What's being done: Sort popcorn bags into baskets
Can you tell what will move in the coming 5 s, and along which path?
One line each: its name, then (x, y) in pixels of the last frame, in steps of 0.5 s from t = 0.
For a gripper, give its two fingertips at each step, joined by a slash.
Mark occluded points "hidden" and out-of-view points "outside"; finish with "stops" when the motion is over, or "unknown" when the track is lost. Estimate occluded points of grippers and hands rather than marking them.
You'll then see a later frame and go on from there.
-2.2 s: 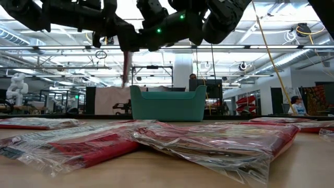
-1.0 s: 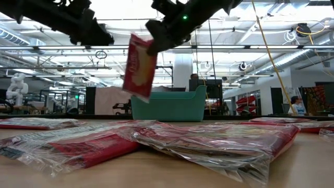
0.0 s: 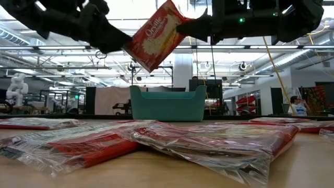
red popcorn bag: (157, 36) (160, 33) (164, 33) (166, 58) (167, 91) (167, 101) hidden hidden hidden hidden hidden
red popcorn bag: (282, 121) (282, 121) (282, 121) (282, 121) (282, 121) (282, 121) (282, 121) (282, 121) (279, 121) (272, 121) (266, 121)
robot's left gripper: (134, 48)/(132, 41) (142, 43)/(142, 42) (144, 36)/(144, 36) (152, 58)/(152, 59) (154, 87)/(154, 87) (150, 86)/(151, 87) (143, 66)/(145, 65) (128, 61)/(128, 59) (128, 63)/(127, 61) (130, 60)/(129, 58) (129, 61)/(129, 59)
robot's right gripper: (177, 28)/(177, 28) (177, 26)/(178, 26) (187, 49)/(191, 49) (187, 62)/(192, 63) (188, 62)/(192, 62) (188, 61)/(192, 62) (192, 66)/(196, 66) (207, 77)/(211, 76) (254, 99)/(257, 96) (272, 112)/(273, 107) (272, 127)/(274, 124)

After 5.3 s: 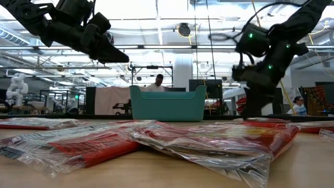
red popcorn bag: (261, 121) (259, 121) (256, 121) (245, 116) (234, 110) (226, 106) (220, 102) (217, 98) (200, 95) (168, 91) (163, 92)
robot's left gripper: (129, 61)/(128, 59) (129, 62)/(128, 60) (129, 61)/(128, 59) (129, 61)/(129, 59) (132, 62)/(131, 59) (161, 54)/(160, 52) (194, 78)/(194, 85) (206, 85)/(206, 86) (193, 77)/(193, 77) (163, 72)/(163, 72) (158, 73)/(158, 73)
robot's right gripper: (243, 118)/(244, 118) (240, 112)/(240, 113) (247, 121)/(246, 118) (243, 123)/(243, 123) (220, 102)/(220, 102) (217, 97)/(217, 97) (212, 85)/(212, 85) (209, 76)/(209, 76) (205, 60)/(205, 62) (178, 38)/(181, 41) (162, 71)/(166, 71)

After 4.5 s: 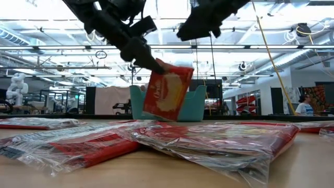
red popcorn bag: (168, 91) (163, 92) (162, 91) (162, 78) (164, 59) (164, 74) (164, 85) (166, 87) (168, 92) stops
robot's left gripper: (163, 72)/(163, 72) (158, 73)/(158, 73) (159, 71)/(159, 71) (143, 53)/(144, 52) (131, 62)/(131, 60) (132, 58)/(133, 57) stops
robot's right gripper: (178, 38)/(181, 41) (162, 71)/(166, 71) (166, 86)/(166, 86) (167, 75)/(167, 75) (169, 51)/(169, 51) (168, 71)/(169, 72) (167, 81)/(168, 82) (169, 83)/(171, 84) (168, 80)/(175, 83) (168, 80)/(177, 83) (174, 86)/(183, 86)

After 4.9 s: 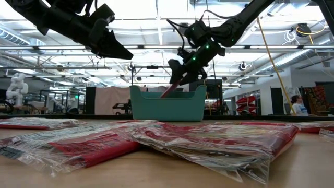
red popcorn bag: (38, 124) (38, 124) (38, 124) (38, 124) (38, 124) (38, 124) (39, 124) (52, 123) (88, 102) (119, 80) (137, 67)
robot's left gripper: (132, 58)/(133, 57) (132, 59)/(133, 57) (124, 72)/(125, 71) (87, 96)/(85, 95) (45, 110)/(39, 112) (19, 115)/(1, 119) outside (5, 128)/(3, 130) (52, 96)/(52, 96) (91, 73)/(91, 73) (110, 65)/(110, 65)
robot's right gripper: (171, 83)/(180, 84) (172, 83)/(181, 83) (157, 68)/(165, 71) (147, 67)/(153, 68) (147, 63)/(153, 65) (153, 71)/(158, 72) (155, 73)/(159, 75) (154, 72)/(159, 73) (153, 66)/(157, 69) (156, 72)/(160, 69) (155, 68)/(159, 64)

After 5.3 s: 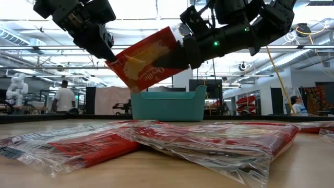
red popcorn bag: (147, 60) (164, 48) (176, 35) (167, 22) (158, 9) (145, 29) (135, 57) (125, 89) (115, 121) stops
robot's left gripper: (115, 61)/(115, 60) (120, 66)/(121, 66) (137, 51)/(139, 48) (150, 24)/(151, 16) (151, 7)/(150, 5) (138, 36)/(138, 36) (125, 64)/(124, 64) (121, 73)/(120, 72) (115, 81)/(115, 81) (104, 111)/(106, 111) (93, 116)/(99, 115)
robot's right gripper: (154, 65)/(156, 64) (163, 66)/(163, 66) (180, 26)/(180, 27) outside (154, 0)/(154, 2) (173, 39)/(178, 44) (150, 34)/(157, 40) (133, 55)/(137, 58) (137, 66)/(138, 67) (154, 95)/(157, 96) (157, 99)/(161, 102)

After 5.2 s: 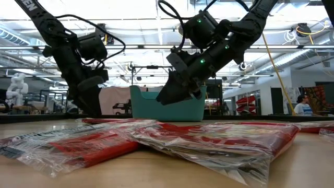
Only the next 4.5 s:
red popcorn bag: (117, 121) (122, 121) (128, 121) (131, 121) (135, 116) (142, 92) (147, 81) (150, 87) stops
robot's left gripper: (94, 118)/(100, 117) (105, 116)/(107, 114) (101, 122)/(106, 119) (109, 125)/(112, 120) (112, 113)/(112, 112) (120, 81)/(120, 82) (127, 68)/(127, 69) (128, 67)/(129, 67) (119, 86)/(118, 83) (128, 85)/(127, 83)
robot's right gripper: (158, 102)/(163, 105) (158, 121)/(165, 124) (160, 123)/(165, 124) (160, 123)/(165, 124) (160, 101)/(166, 103) (166, 87)/(174, 92) (168, 81)/(171, 86) (169, 83)/(169, 83) (170, 84)/(170, 84) (169, 81)/(169, 81)

